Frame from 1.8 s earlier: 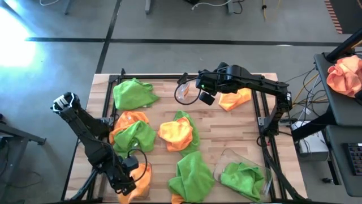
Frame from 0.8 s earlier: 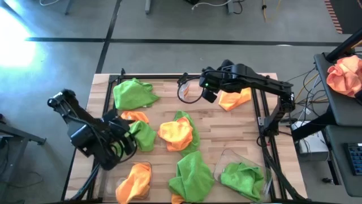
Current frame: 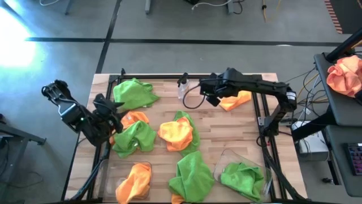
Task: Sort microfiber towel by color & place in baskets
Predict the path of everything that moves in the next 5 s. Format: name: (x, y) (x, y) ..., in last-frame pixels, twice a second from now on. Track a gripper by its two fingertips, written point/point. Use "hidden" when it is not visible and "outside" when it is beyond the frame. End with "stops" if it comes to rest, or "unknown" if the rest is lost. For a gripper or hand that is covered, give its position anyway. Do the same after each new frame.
orange microfiber towel: (234, 99) (234, 99) (234, 99) (234, 99) (234, 98) (234, 97) (234, 97) (232, 96) (230, 94) (223, 93) (207, 93)
robot's left gripper: (125, 103)/(129, 109) (123, 98)/(127, 103) (121, 92)/(126, 97) (116, 81)/(122, 87) (116, 81)/(123, 86) (117, 80)/(123, 85) (117, 80)/(123, 85) (117, 80)/(123, 85) (117, 81)/(123, 86) (119, 83)/(125, 88) (126, 91)/(132, 97)
robot's right gripper: (221, 88)/(224, 84) (229, 96)/(231, 93) (228, 97)/(231, 94) (235, 98)/(238, 96) (237, 97)/(240, 94) (236, 98)/(239, 96) (235, 99)/(238, 97) (234, 99)/(236, 98) (233, 97)/(233, 97) (230, 91)/(230, 91) (212, 92)/(212, 92)

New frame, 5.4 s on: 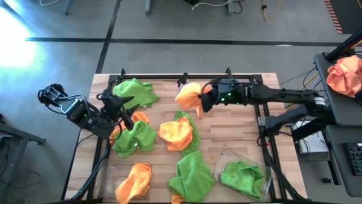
orange microfiber towel: (191, 97) (179, 100) (174, 101) (172, 101) (172, 101) (173, 99) (174, 96) (175, 95) (175, 95) (174, 97) (174, 98)
robot's left gripper: (135, 97)/(140, 103) (153, 105)/(159, 111) (162, 101)/(168, 108) (163, 99)/(169, 106) (164, 100)/(170, 107) (163, 95)/(171, 103) (166, 95)/(173, 102) (169, 97)/(171, 100) stops
robot's right gripper: (198, 96)/(198, 96) (187, 98)/(187, 98) (180, 94)/(180, 94) (177, 99)/(177, 99) (177, 99)/(177, 99) (178, 100)/(178, 100) (176, 99)/(176, 99) (176, 99)/(176, 99) (176, 99)/(176, 99) (176, 99)/(178, 94) (178, 98)/(180, 92)

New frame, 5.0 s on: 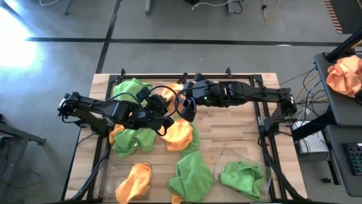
orange microfiber towel: (174, 98) (174, 103) (169, 121) (155, 147) (142, 169) (132, 177) (130, 176) (128, 178) stops
robot's left gripper: (168, 98)/(170, 99) (169, 100)/(170, 102) (166, 118)/(167, 119) (150, 148)/(151, 149) (131, 170)/(132, 171) (117, 177)/(119, 178) (120, 174)/(122, 175) (120, 173)/(125, 177) (139, 155)/(144, 160) (146, 127)/(151, 133) (157, 124)/(161, 130)
robot's right gripper: (178, 98)/(180, 92) (191, 82)/(194, 77) (200, 74)/(204, 70) (205, 78)/(207, 74) (207, 87)/(210, 83) (207, 88)/(210, 84) (207, 88)/(209, 84) (207, 88)/(209, 84) (205, 96)/(207, 92) (208, 95)/(211, 91) (210, 93)/(213, 89)

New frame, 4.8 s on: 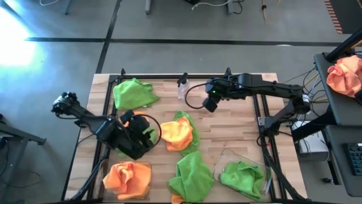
robot's left gripper: (150, 123)/(154, 129) (166, 126)/(169, 132) (173, 133)/(174, 138) (174, 137)/(175, 143) (173, 137)/(174, 142) (173, 139)/(173, 144) (173, 139)/(173, 144) (173, 140)/(173, 143) (173, 142)/(173, 142) (177, 139)/(177, 139) (171, 131)/(171, 131)
robot's right gripper: (210, 93)/(213, 90) (210, 93)/(212, 90) (210, 98)/(213, 95) (211, 103)/(213, 100) stops

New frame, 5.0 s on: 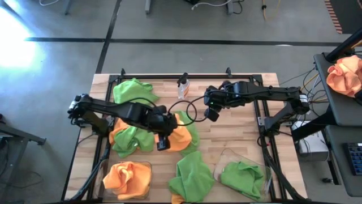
orange microfiber towel: (174, 134) (165, 135) (163, 150) (153, 159) (137, 171) (131, 176) stops
robot's left gripper: (171, 131)/(171, 131) (163, 129)/(163, 129) (151, 140)/(151, 140) (139, 159)/(139, 159) (117, 180)/(117, 180) (104, 168)/(104, 168) (99, 168)/(99, 168) (99, 187)/(99, 187) (101, 187)/(101, 188) (104, 178)/(104, 184) (105, 172)/(105, 181)

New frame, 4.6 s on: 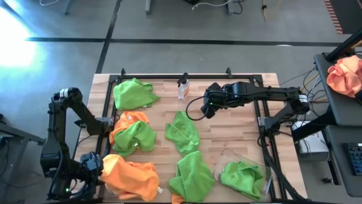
robot's left gripper: (104, 177)/(105, 184) (105, 174)/(104, 183) (119, 159)/(116, 169) (123, 126)/(122, 136) (119, 119)/(116, 128) (110, 116)/(105, 125) (114, 99)/(111, 106) (118, 112)/(114, 117) (85, 143)/(75, 149) (95, 130)/(86, 137) (99, 127)/(91, 134)

